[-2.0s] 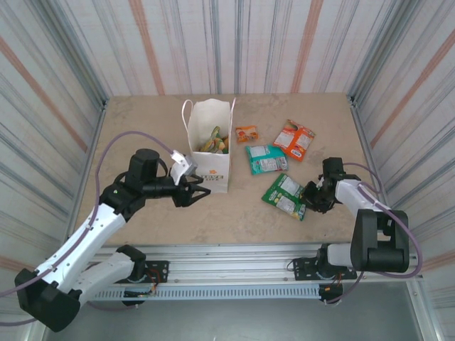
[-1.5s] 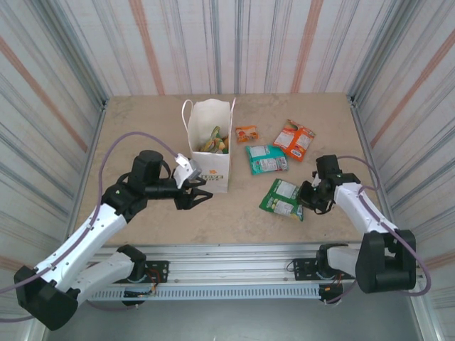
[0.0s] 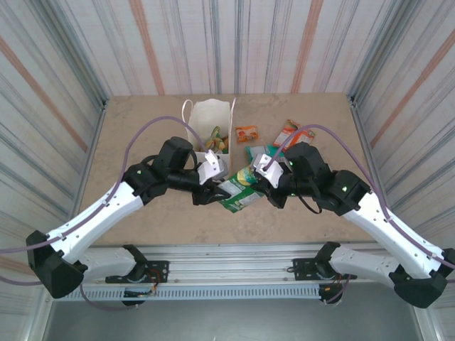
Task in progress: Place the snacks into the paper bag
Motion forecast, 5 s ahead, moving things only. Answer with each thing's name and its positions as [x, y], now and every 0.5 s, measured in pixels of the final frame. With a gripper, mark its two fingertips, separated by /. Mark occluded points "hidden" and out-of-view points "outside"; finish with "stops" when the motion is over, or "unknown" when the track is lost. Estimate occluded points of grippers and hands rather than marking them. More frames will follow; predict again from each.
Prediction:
green snack packet: [240, 189] [239, 185] [243, 172] [249, 157] [252, 149] [256, 141] [242, 134] [228, 127] [215, 119] [211, 133] [208, 140]
robot's left gripper: [227, 185]/[229, 196] [229, 189]/[229, 191] [230, 176]/[230, 178] [234, 164]/[235, 166] [236, 160]/[236, 162] [224, 139]/[232, 151] [173, 117]/[190, 122] [167, 117]/[182, 119] [184, 116]/[184, 116] [187, 115]/[187, 115] [188, 117]/[188, 117]
robot's right gripper: [253, 188]/[254, 186] [252, 185]/[257, 175] [263, 177]/[273, 166] [256, 171]/[263, 160] [253, 166]/[255, 161] [258, 152]/[260, 150] [240, 129]/[244, 128] [226, 119]/[230, 119] [215, 122]/[219, 123] [208, 135]/[211, 136] [202, 143]/[209, 145]

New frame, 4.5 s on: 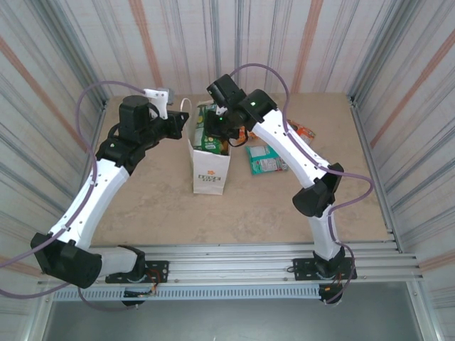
green snack packet: [211, 133] [208, 140] [206, 146] stops
robot's left gripper: [187, 115]/[187, 115] [188, 117]/[188, 117] [177, 117]/[187, 118] [173, 134]/[186, 137] [177, 161]/[189, 165] stops
robot's right gripper: [208, 135]/[211, 136] [202, 143]/[209, 145] [199, 128]/[210, 131] [225, 141]/[236, 144] [262, 161]/[272, 166] [263, 167]/[272, 172] [246, 160]/[260, 162] [245, 164]/[261, 164] [248, 165]/[260, 164] [253, 163]/[255, 163] [257, 162]/[257, 162]

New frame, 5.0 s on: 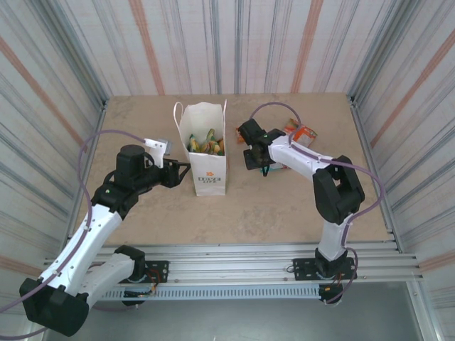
teal snack packet: [269, 156] [268, 162] [267, 167] [266, 170] [266, 170] [264, 170] [270, 169] [275, 170] [273, 159] [265, 136] [242, 168]
robot's left gripper: [178, 163]/[190, 166] [178, 163]/[190, 166] [179, 163]/[190, 166] [180, 163]/[191, 166] [180, 163]/[191, 166] [180, 163]/[191, 166] [179, 158]/[191, 162] [179, 155]/[190, 159] [178, 155]/[189, 158] [176, 140]/[188, 141] [175, 126]/[180, 126]
robot's right gripper: [257, 162]/[257, 162] [260, 176]/[261, 176] [269, 175]/[280, 179] [277, 177]/[286, 186] [276, 174]/[283, 182] [278, 174]/[278, 174] [283, 162]/[283, 162] [282, 155]/[282, 155] [276, 157]/[276, 158] [272, 117]/[273, 117] [246, 79]/[246, 79]

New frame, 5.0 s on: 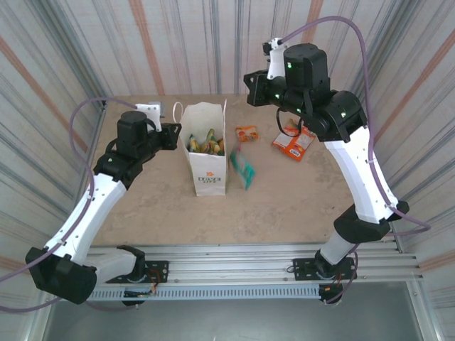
teal snack packet: [242, 168] [254, 174] [254, 174] [254, 174] [253, 173] [255, 168] [268, 140] [257, 93] [223, 83] [213, 113] [208, 139]
robot's right gripper: [246, 80]/[246, 80] [245, 112]/[253, 111] [265, 170]/[277, 176] [256, 181]/[264, 193] [254, 181]/[260, 192] [261, 188]/[261, 188] [276, 141]/[276, 141] [260, 91]/[260, 91] [205, 85]/[205, 85] [206, 116]/[206, 116] [206, 133]/[206, 133]

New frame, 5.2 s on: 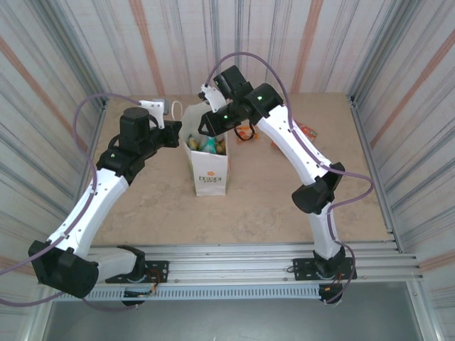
large orange snack packet: [294, 140] [294, 140] [294, 140] [294, 140] [294, 140] [294, 140] [295, 140] [297, 139] [292, 139] [278, 143] [270, 140]
robot's left gripper: [180, 124]/[181, 124] [180, 125]/[180, 125] [171, 124]/[181, 125] [170, 128]/[180, 128] [168, 135]/[178, 136] [169, 138]/[179, 138] [170, 138]/[179, 138] [170, 138]/[180, 139] [169, 137]/[179, 138] [168, 134]/[178, 134] [167, 130]/[178, 130]
robot's right gripper: [201, 132]/[208, 129] [213, 124]/[222, 120] [256, 133]/[267, 133] [271, 143]/[283, 143] [274, 147]/[287, 142] [274, 152]/[286, 146] [277, 148]/[281, 145] [279, 145]/[279, 145] [278, 138]/[279, 138] [272, 138]/[273, 138] [270, 129]/[270, 129]

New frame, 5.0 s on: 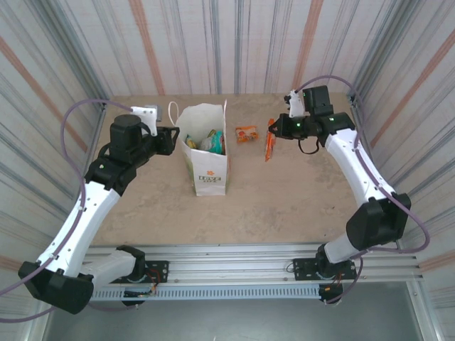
large orange snack packet: [270, 140] [264, 110] [237, 89] [199, 101] [199, 113] [208, 125] [211, 133] [203, 136] [197, 138] [205, 134] [218, 136]
robot's left gripper: [167, 130]/[178, 130] [168, 123]/[181, 123] [175, 119]/[176, 119] [176, 118]/[177, 118] [177, 119]/[177, 119] [177, 118]/[177, 118] [179, 119]/[179, 119] stops
robot's right gripper: [270, 130]/[270, 130] [267, 96]/[267, 96] [239, 65]/[239, 65] [195, 78]/[195, 78] [203, 104]/[204, 104] [216, 117]/[216, 117] [209, 126]/[209, 126] [194, 129]/[194, 129] [193, 128]/[193, 128] [206, 118]/[206, 118] [223, 123]/[223, 123]

